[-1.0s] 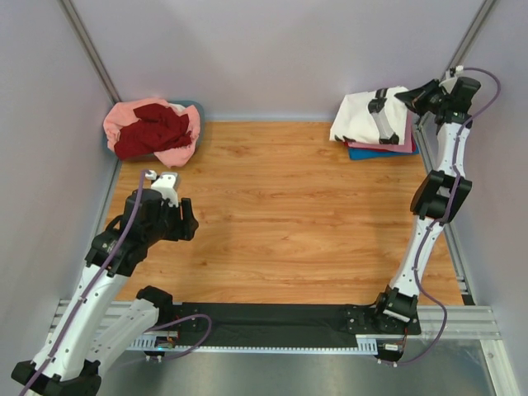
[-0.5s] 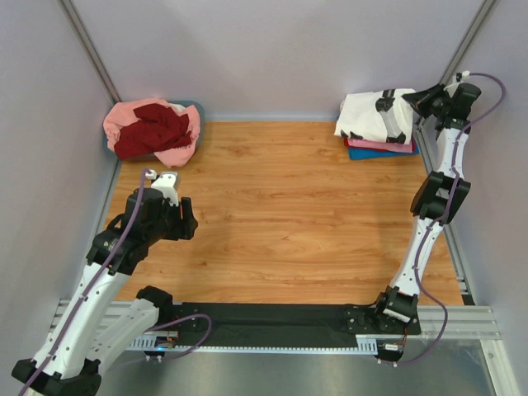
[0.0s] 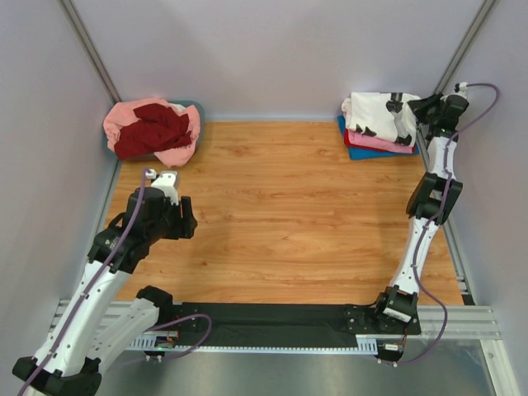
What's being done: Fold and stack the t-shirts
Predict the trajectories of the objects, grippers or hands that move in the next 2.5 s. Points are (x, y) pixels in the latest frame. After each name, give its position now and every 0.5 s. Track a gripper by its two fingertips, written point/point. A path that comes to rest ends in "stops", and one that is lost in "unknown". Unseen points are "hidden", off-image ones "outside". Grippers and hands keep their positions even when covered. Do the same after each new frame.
robot's right gripper: (413, 103)/(414, 104) (413, 100)/(425, 115) (453, 91)/(467, 112) (313, 172)/(335, 178) (283, 258)/(307, 254) (281, 251)/(303, 246)

